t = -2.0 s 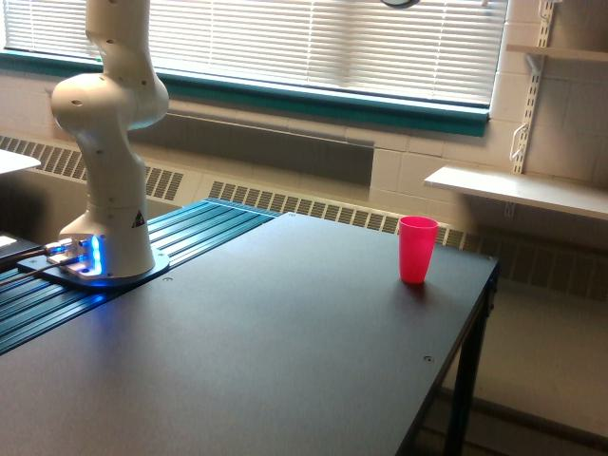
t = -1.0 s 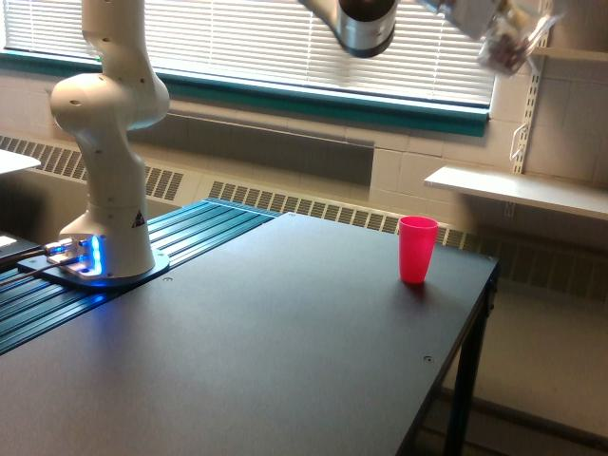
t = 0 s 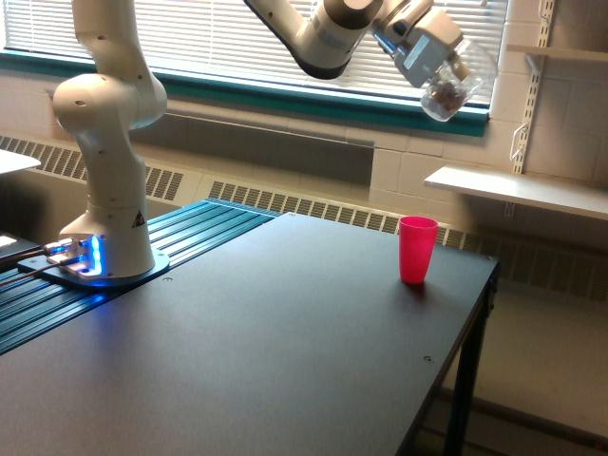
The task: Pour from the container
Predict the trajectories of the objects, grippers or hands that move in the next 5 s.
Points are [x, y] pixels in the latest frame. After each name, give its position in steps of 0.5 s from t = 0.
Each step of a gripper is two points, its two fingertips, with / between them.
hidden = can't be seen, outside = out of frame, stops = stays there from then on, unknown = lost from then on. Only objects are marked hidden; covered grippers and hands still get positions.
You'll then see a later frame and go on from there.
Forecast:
clear plastic cup: [459, 81] [436, 106] [422, 127] [415, 144] [409, 161] [404, 178] [398, 186] stops
small dark beads: [445, 98] [423, 120] [407, 141] [400, 159] [396, 175] [391, 191] [385, 196] [386, 195] [385, 193] stops
gripper: [460, 82]/[458, 84] [437, 105]/[436, 106] [421, 131]/[421, 132] [412, 149]/[411, 150] [401, 178]/[401, 178] [406, 185]/[406, 185] [398, 190]/[398, 190] [402, 187]/[403, 187] stops

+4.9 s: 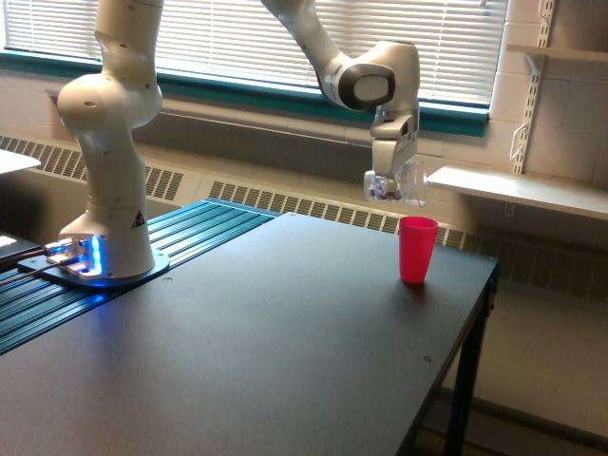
clear plastic cup: [397, 183] [394, 183] [389, 184] [383, 186] [380, 189] [385, 188] [388, 186] [391, 185] [393, 184] stops
small dark beads: [384, 190] [383, 189] [378, 188] [374, 190] [377, 195] [386, 198] [394, 201] [400, 205] [406, 208] hidden hidden
gripper: [398, 185]/[399, 184] [395, 185]/[397, 183] [392, 182]/[393, 181] [382, 186]/[384, 185] [378, 191]/[379, 189] [387, 189]/[389, 188] [387, 187]/[389, 186] [391, 186]/[393, 184] [392, 185]/[394, 183] stops

